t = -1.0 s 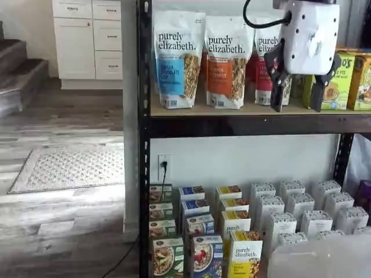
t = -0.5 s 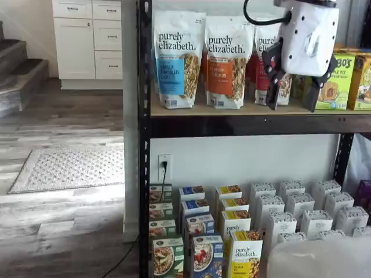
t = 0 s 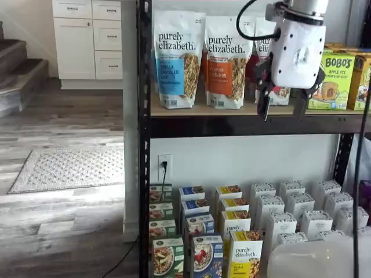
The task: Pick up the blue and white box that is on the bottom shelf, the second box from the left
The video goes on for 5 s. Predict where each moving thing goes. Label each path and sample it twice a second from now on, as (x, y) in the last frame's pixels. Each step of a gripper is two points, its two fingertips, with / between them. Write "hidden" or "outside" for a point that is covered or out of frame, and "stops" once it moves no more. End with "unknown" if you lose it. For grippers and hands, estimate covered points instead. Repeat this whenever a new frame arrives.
white robot gripper: (264, 120)/(301, 122) (254, 142)/(289, 142) (243, 162)/(277, 162) (233, 182)/(265, 182) (222, 202)/(253, 202) (215, 218)/(245, 217) (211, 227)/(239, 226) (210, 231)/(238, 231) (212, 234)/(239, 232) (208, 238)/(233, 236) (203, 241)/(228, 239)

